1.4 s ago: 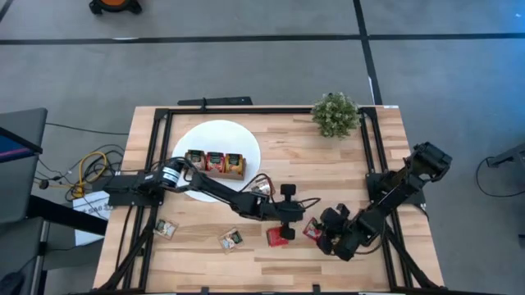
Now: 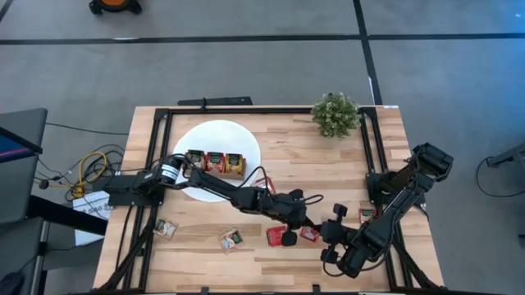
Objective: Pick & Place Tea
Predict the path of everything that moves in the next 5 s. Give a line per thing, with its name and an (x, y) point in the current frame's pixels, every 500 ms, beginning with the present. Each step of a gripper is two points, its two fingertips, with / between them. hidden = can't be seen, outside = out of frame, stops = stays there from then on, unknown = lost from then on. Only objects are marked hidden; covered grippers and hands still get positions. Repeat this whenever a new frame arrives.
red tea packet: (310, 232) hidden (217, 166) (217, 166) stops
robot's left gripper: (313, 224)/(313, 224) (285, 203)/(285, 203) (224, 165)/(224, 165) (217, 162)/(217, 162) (218, 161)/(218, 162) (218, 155)/(219, 162) (231, 160)/(232, 164) (251, 189)/(251, 189) (258, 208)/(258, 208) (255, 204)/(255, 204) (253, 204)/(254, 204)
robot's right gripper: (314, 226)/(314, 226) (316, 237)/(320, 227) (314, 241)/(316, 232) (308, 237)/(310, 230) (308, 240)/(310, 233) (308, 240)/(310, 233) (308, 239)/(310, 232) (303, 231)/(305, 225) (291, 227)/(292, 222) (287, 213)/(291, 204) (298, 212)/(303, 204)

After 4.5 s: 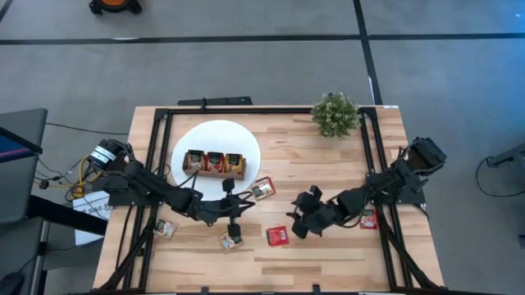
beige tea packet: (262, 189) (262, 189) (262, 189) (264, 192) (269, 200) (274, 208) (275, 216) (279, 214) (297, 204) stops
red tea packet with white label: (277, 236) (277, 236) (277, 236) (277, 236) (277, 236) (277, 236) (277, 236) (277, 236) (277, 236) (278, 234) (277, 224)
robot's left gripper: (255, 204)/(255, 204) (253, 204)/(254, 204) (249, 193)/(249, 194) (250, 201)/(250, 202) (255, 198)/(255, 199) (264, 214)/(264, 215) (266, 211)/(266, 212) (266, 203)/(266, 204) (279, 212)/(279, 214) (289, 208)/(289, 208) (286, 195)/(286, 195)
robot's right gripper: (287, 213)/(291, 204) (298, 212)/(303, 204) (286, 199)/(291, 193) (265, 196)/(269, 192) (274, 208)/(278, 203) (289, 215)/(292, 210) (279, 214)/(282, 210) (286, 207)/(286, 207) (306, 198)/(306, 198) (304, 206)/(304, 206) (305, 216)/(305, 215)

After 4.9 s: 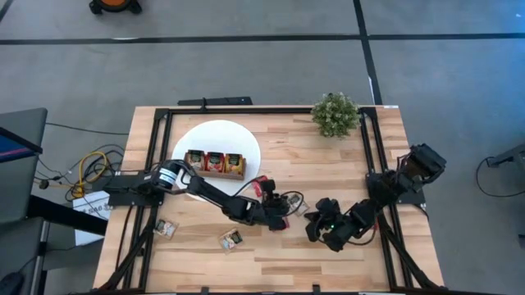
red tea packet with white label: (278, 222) (273, 234) (272, 234) (270, 228) stops
robot's left gripper: (287, 196)/(287, 196) (289, 212)/(289, 212) (290, 206)/(290, 206) (284, 199)/(284, 199) (292, 199)/(293, 203) (294, 196)/(295, 205) (294, 205)/(294, 205) (292, 209)/(292, 209) (273, 194)/(273, 194) (210, 179)/(210, 179) (196, 159)/(196, 159)
robot's right gripper: (305, 215)/(305, 215) (307, 213)/(312, 207) (300, 208)/(305, 203) (302, 206)/(303, 206) (302, 207)/(302, 206) (299, 207)/(299, 207) (298, 215)/(300, 210) (297, 213)/(302, 204) (302, 223)/(303, 219) (302, 226)/(303, 223) (300, 230)/(301, 226)

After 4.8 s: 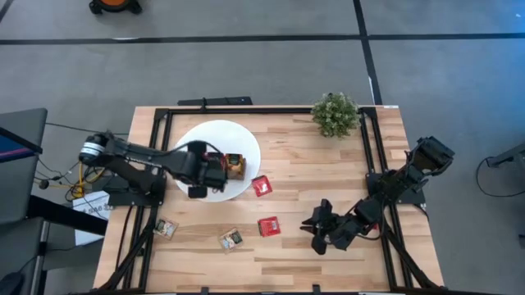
robot's left gripper: (201, 166)/(201, 166) (195, 161)/(195, 161) (194, 160)/(194, 161) (197, 150)/(198, 156) (248, 178)/(248, 183) (274, 208)/(274, 213) (278, 216)/(278, 216) stops
robot's right gripper: (301, 227)/(302, 224) (300, 229)/(301, 225) (300, 229)/(301, 225) (300, 229)/(301, 225) (311, 234)/(312, 230) (363, 241)/(364, 240) (375, 240)/(376, 240) (373, 238)/(373, 238) (371, 218)/(371, 218) (354, 224)/(354, 224) (338, 216)/(338, 216)

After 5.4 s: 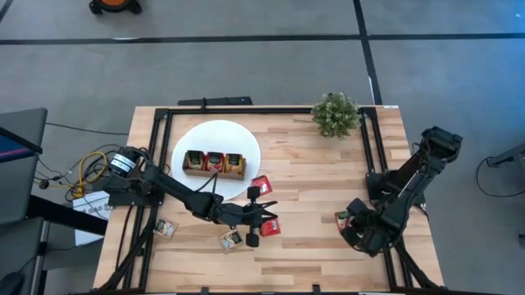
red tea packet: (345, 221) (330, 223) (316, 226) (306, 228) (302, 229) (299, 231) (299, 231) (298, 231) hidden hidden hidden
robot's left gripper: (277, 216)/(277, 216) (277, 216)/(277, 216) (278, 224)/(278, 224) (281, 226)/(281, 226) (283, 223)/(283, 223) (289, 216)/(289, 224) (298, 215)/(298, 226) (298, 219)/(298, 229) (298, 228)/(298, 228) (276, 206)/(276, 206) (242, 181)/(242, 181)
robot's right gripper: (353, 223)/(354, 221) (329, 228)/(329, 228) (314, 219)/(317, 215) (308, 220)/(313, 214) (313, 222)/(313, 221) (308, 222)/(308, 222) (306, 222)/(306, 222) stops

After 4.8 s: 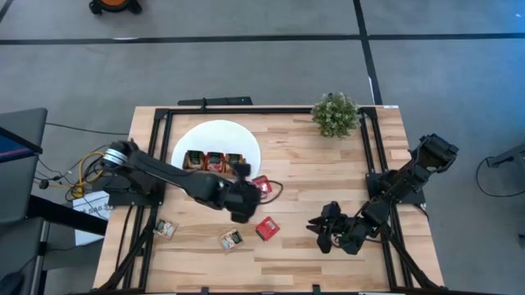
robot's left gripper: (255, 189)/(255, 189) (228, 171)/(228, 171) (217, 162)/(217, 162) (219, 161)/(219, 162) (216, 153)/(217, 160) (213, 151)/(214, 154) (210, 155)/(210, 155) (220, 151)/(220, 151) (213, 154)/(213, 154) (213, 146)/(213, 146) (211, 157)/(211, 157)

